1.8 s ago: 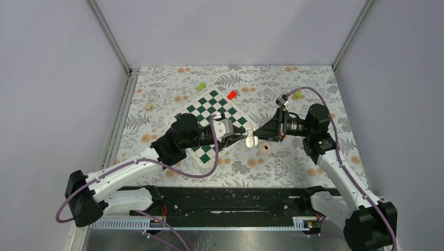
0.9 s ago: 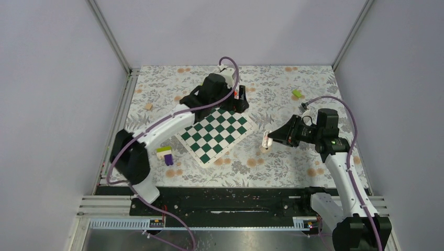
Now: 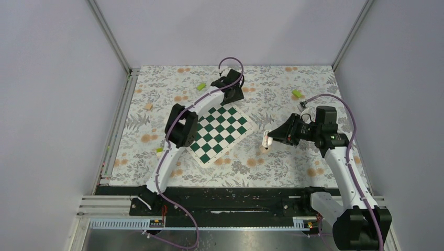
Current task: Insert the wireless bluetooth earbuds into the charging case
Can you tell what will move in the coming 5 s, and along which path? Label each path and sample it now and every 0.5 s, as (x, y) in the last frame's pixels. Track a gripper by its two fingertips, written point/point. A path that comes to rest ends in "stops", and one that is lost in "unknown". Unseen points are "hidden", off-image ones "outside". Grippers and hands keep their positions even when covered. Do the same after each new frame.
robot's left gripper: (232, 101)/(240, 98) (236, 99)/(240, 97) (237, 101)/(239, 101) (231, 127)/(233, 127) (240, 147)/(242, 147) (234, 147)/(243, 149) (237, 143)/(243, 147) (239, 146)/(244, 149) (239, 146)/(244, 149) (237, 145)/(242, 148) (237, 145)/(237, 145)

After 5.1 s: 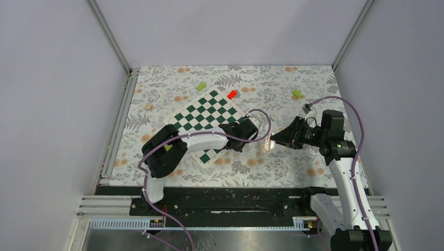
white earbud charging case: (269, 142) (269, 141) (268, 140) (266, 135) (265, 130) (264, 129) stops
robot's left gripper: (236, 145)/(237, 145) (240, 123)/(240, 123) (253, 127)/(253, 127) (259, 135)/(259, 135) (259, 133)/(260, 133) (259, 129)/(260, 129) (260, 130)/(261, 130) (260, 128)/(260, 128) (259, 128)/(261, 128) (257, 128)/(263, 130) (253, 127)/(263, 132)
robot's right gripper: (271, 138)/(273, 139) (271, 138)/(272, 139) (270, 135)/(272, 137) (268, 130)/(269, 132) (267, 126)/(268, 128) (266, 126)/(267, 127) stops

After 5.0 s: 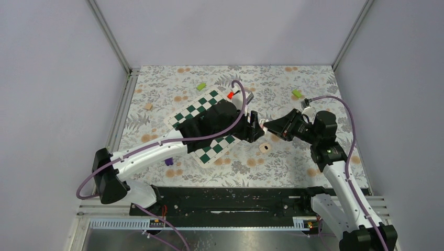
white earbud charging case: (263, 126) (264, 129) (265, 134) (267, 138) (273, 140) (275, 139) (273, 138) (269, 137) (266, 136) (263, 136) (262, 136)
robot's left gripper: (253, 127)/(264, 132) (241, 116)/(259, 124) (223, 115)/(241, 116) (225, 116)/(242, 117) (227, 119)/(244, 120) (228, 119)/(245, 120) stops
robot's right gripper: (264, 124)/(265, 126) (261, 125)/(262, 127) (261, 128)/(262, 130) (268, 133)/(269, 135) (272, 134)/(276, 137) (275, 136)/(283, 141) (275, 136)/(283, 141) (276, 137)/(279, 139) (277, 135)/(282, 138) (266, 134)/(274, 138) (267, 135)/(272, 137)

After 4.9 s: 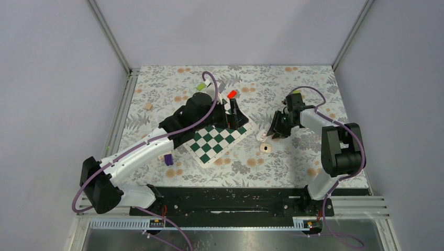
robot's left gripper: (231, 117)/(248, 119) (230, 118)/(248, 120) (231, 118)/(248, 121) (235, 129)/(252, 131) (235, 132)/(252, 134) (235, 133)/(252, 134) (235, 133)/(252, 135) (237, 133)/(254, 135) (244, 138)/(260, 142) stops
robot's right gripper: (267, 135)/(273, 137) (266, 135)/(267, 136) (266, 136)/(266, 136) (265, 133)/(265, 133) (263, 135)/(266, 137) (264, 137)/(264, 137) (264, 134)/(264, 134) (263, 131)/(263, 131) (264, 136)/(264, 136) (263, 139)/(263, 139) (263, 140)/(263, 140)

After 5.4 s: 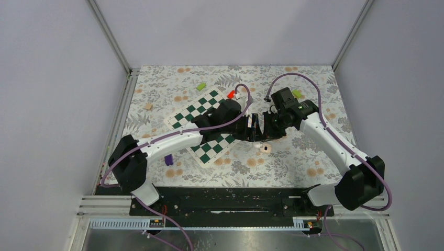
robot's left gripper: (251, 136)/(264, 139) (254, 138)/(262, 140) (255, 138)/(260, 139) (248, 138)/(264, 140) (244, 139)/(261, 141) (231, 140)/(247, 139) (234, 148)/(248, 147) (238, 148)/(250, 146) stops
robot's right gripper: (263, 140)/(263, 140) (262, 140)/(262, 140) (263, 141)/(263, 141) (263, 141)/(263, 141) (259, 140)/(262, 140) (259, 147)/(261, 148) (255, 145)/(258, 146) (258, 148)/(260, 149) (256, 146)/(259, 147) (256, 143)/(258, 144) (252, 145)/(254, 146)

